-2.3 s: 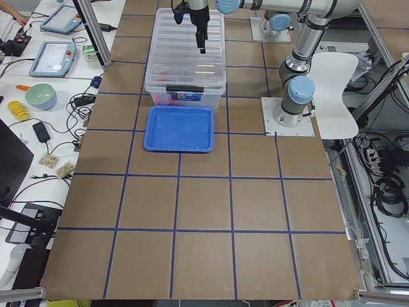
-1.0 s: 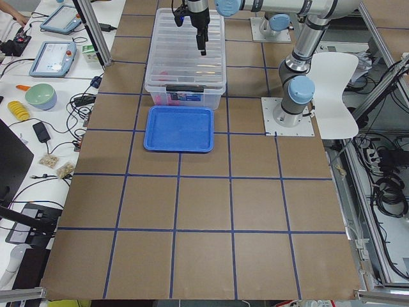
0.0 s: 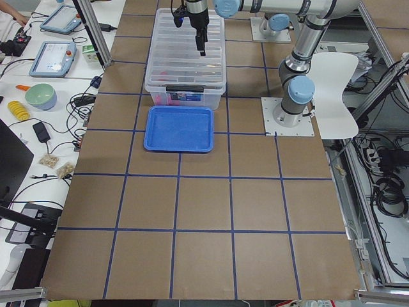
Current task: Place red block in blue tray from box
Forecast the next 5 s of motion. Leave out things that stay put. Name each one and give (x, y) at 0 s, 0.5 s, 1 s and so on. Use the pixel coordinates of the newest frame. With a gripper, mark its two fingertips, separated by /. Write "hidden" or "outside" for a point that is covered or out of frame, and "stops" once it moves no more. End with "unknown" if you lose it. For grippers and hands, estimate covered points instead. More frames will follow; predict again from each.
clear plastic box lid: (187, 47) (188, 42) (188, 36) (189, 30) (189, 25) (190, 19) (190, 15) stops
robot's left gripper: (204, 56)/(206, 44) (203, 56)/(205, 44) (203, 56)/(205, 44) (203, 56)/(205, 44) (200, 57)/(202, 44) (198, 60)/(200, 47) (192, 72)/(194, 59) (188, 78)/(190, 66) (185, 81)/(187, 69) (186, 84)/(187, 73) (188, 90)/(190, 79)
robot's right gripper: (189, 15)/(188, 6) (189, 12)/(188, 4) (189, 8)/outside (189, 3)/outside outside outside outside outside outside outside outside

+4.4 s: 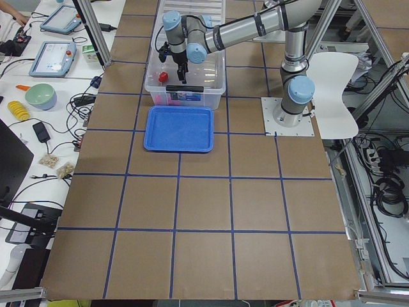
red block: hidden hidden hidden hidden hidden hidden hidden (164, 74) (165, 89) (167, 106) (169, 123)
robot's left gripper: (185, 83)/(187, 73) (188, 89)/(190, 78) (190, 93)/(192, 83) (191, 96)/(192, 86) (191, 95)/(192, 89) (186, 90)/(186, 86) (179, 77)/(180, 72) (172, 76)/(173, 71) (173, 102)/(174, 96) (176, 119)/(176, 114) (177, 127)/(177, 121)

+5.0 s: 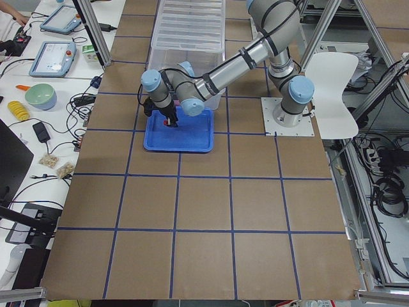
clear plastic box lid: (190, 15) (190, 15) (190, 18) (189, 22) (188, 27) (188, 33) (188, 38) (187, 43) (187, 46) stops
red block: (169, 123) (172, 127) (173, 128) stops
robot's left gripper: (177, 126)/(177, 121) (178, 130)/(179, 125) (180, 132)/(181, 126) (178, 136)/(180, 123) (172, 121)/(174, 106) (177, 83)/(179, 69) (191, 65)/(191, 53) (196, 62)/(196, 50) (198, 62)/(198, 50) (197, 60)/(198, 48) (198, 55)/(199, 43)
robot's right gripper: outside outside outside outside outside (193, 2)/outside (192, 7)/outside (191, 10)/(191, 1) (187, 2)/outside outside outside

